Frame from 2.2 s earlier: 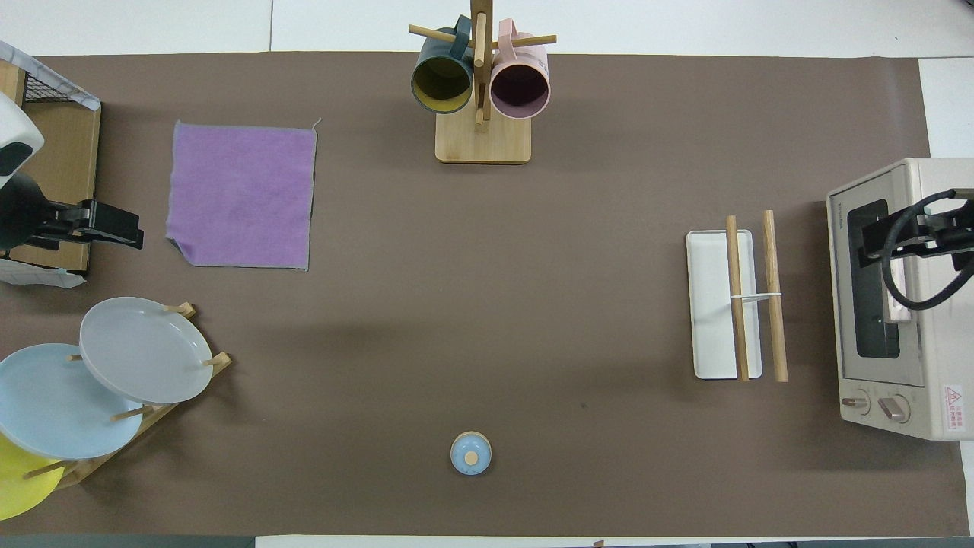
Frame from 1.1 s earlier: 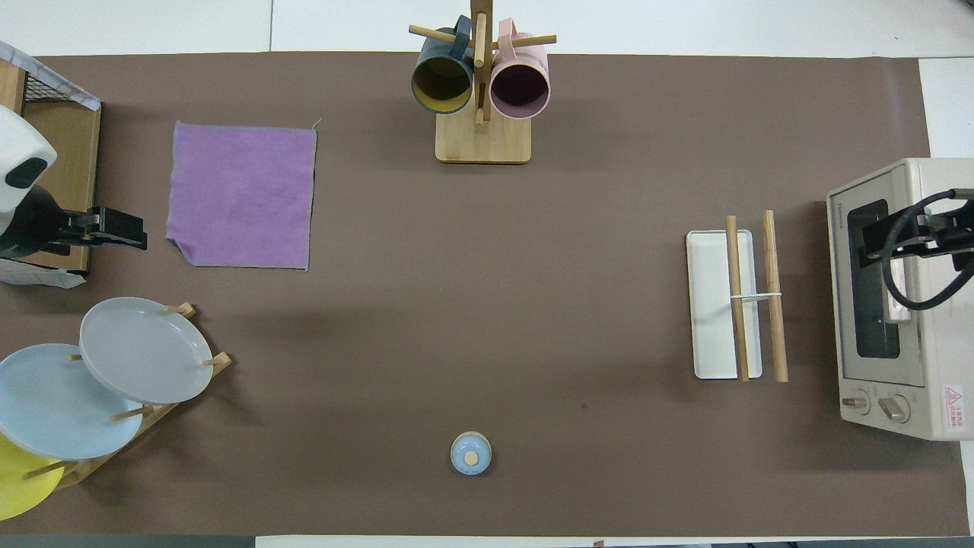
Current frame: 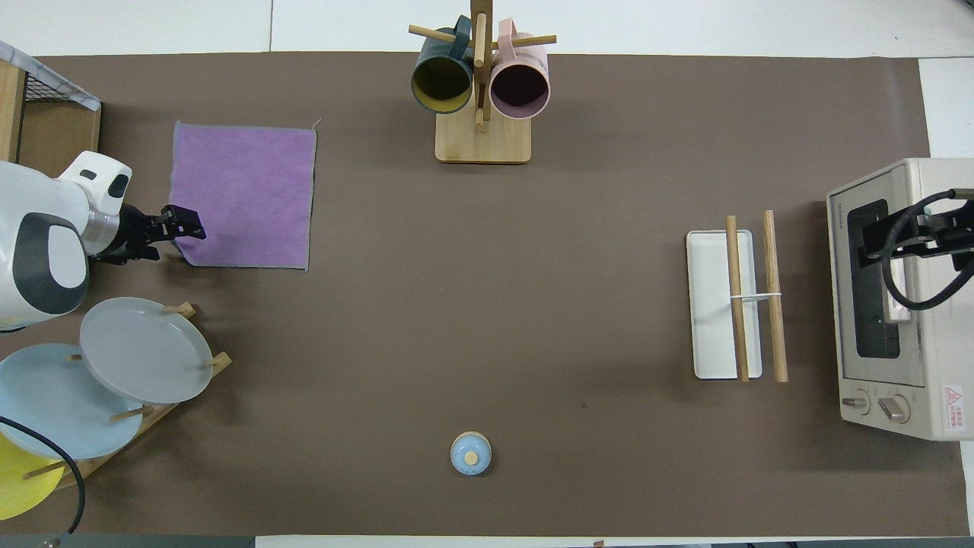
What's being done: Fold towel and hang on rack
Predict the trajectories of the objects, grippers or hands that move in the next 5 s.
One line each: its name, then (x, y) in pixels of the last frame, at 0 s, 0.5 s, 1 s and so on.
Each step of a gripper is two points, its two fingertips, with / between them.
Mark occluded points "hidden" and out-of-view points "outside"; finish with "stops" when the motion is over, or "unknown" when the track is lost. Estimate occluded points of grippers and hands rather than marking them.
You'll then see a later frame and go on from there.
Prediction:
purple and grey towel: (242, 196) (242, 196) (242, 196) (242, 196) (242, 196) (241, 196) (262, 200) (298, 207) (310, 212) stops
robot's left gripper: (199, 232)/(155, 252) (190, 225)/(152, 243) (191, 229)/(159, 245) (186, 236)/(165, 247) (179, 237)/(164, 245) (170, 241)/(169, 241) (180, 226)/(179, 226) (341, 258)/(340, 258) (330, 253)/(309, 247) (303, 235)/(251, 235) (310, 240)/(266, 245)

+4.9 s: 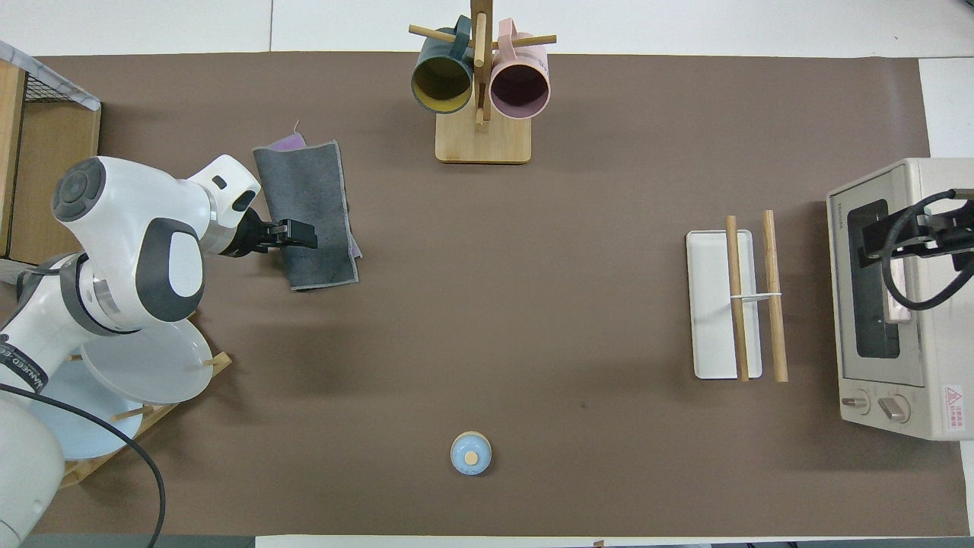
purple and grey towel: (310, 215) (310, 215) (309, 214) (307, 213) (306, 213) (311, 226) (348, 229) (410, 235) (476, 251) (503, 258) (501, 256)
robot's left gripper: (311, 240)/(266, 245) (308, 242)/(269, 247) (306, 240)/(279, 245) (291, 243)/(290, 243) (284, 233)/(283, 234) (288, 216)/(287, 217) (331, 204)/(330, 205) (389, 206)/(389, 207) (467, 218)/(467, 219) (496, 226)/(497, 227) (493, 223)/(494, 224)
robot's right gripper: (956, 260)/(867, 258) (956, 260)/(867, 258) (956, 260)/(867, 258) (956, 260)/(867, 258) (957, 260)/(868, 258) (946, 268)/(859, 265) (859, 280)/(790, 252) (731, 274)/(698, 206) (593, 270)/(587, 188) (568, 273)/(568, 194) (542, 283)/(540, 206)

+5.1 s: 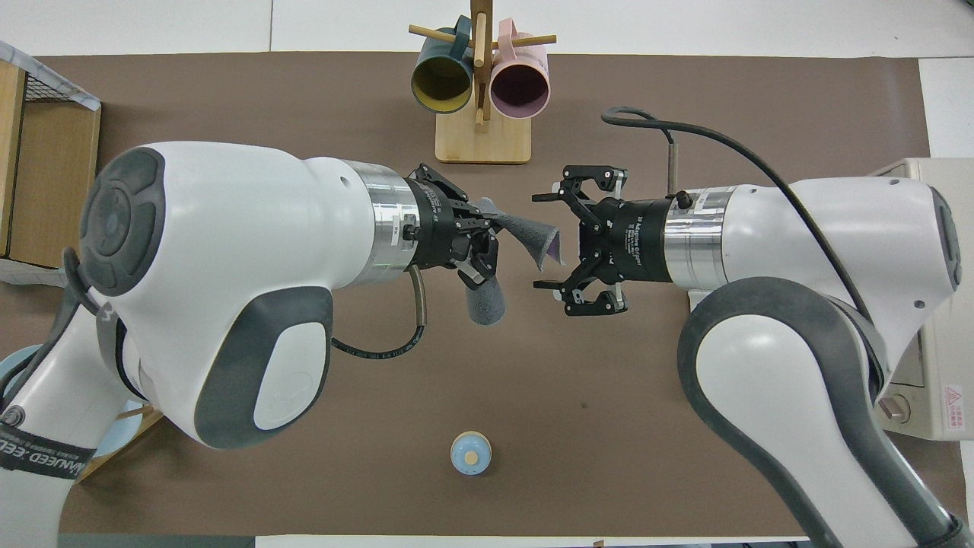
purple and grey towel: (499, 256) (496, 254) (497, 256) (562, 274) (638, 296) (715, 298) (740, 293) (750, 291) (756, 292) (752, 294) (741, 297)
robot's left gripper: (492, 222)/(493, 223) (491, 222)/(492, 223) (492, 225)/(493, 226) (470, 210)/(495, 258) (385, 174)/(397, 250) (264, 160)/(249, 231) (207, 169)/(167, 224) (164, 196)/(94, 220) (159, 235)/(80, 238) (172, 237)/(96, 242) (172, 237)/(96, 242)
robot's right gripper: (539, 281)/(537, 203) (512, 239)/(512, 214) (510, 225)/(510, 223) (572, 266)/(571, 264) (650, 293)/(649, 292) (755, 294)/(753, 293) (792, 288)/(790, 288) (806, 286)/(805, 286) (816, 288)/(814, 288) (823, 289)/(818, 288) (857, 286)/(797, 287)

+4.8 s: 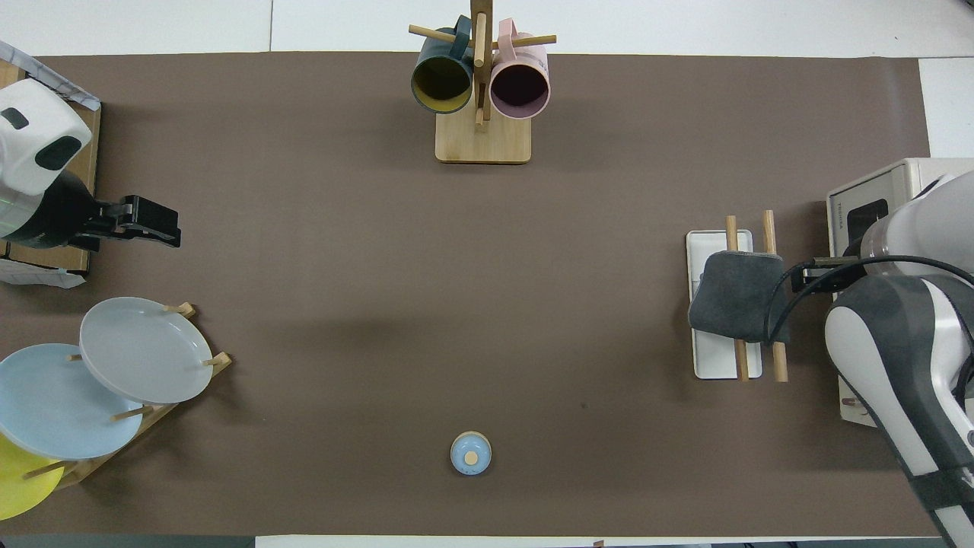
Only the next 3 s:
robot's right gripper: (845, 288)/(802, 288) (883, 275)/(809, 275) (928, 263)/(843, 263) (930, 246)/(842, 246) (949, 245)/(859, 245) (943, 236)/(854, 236) (931, 236)/(844, 235)

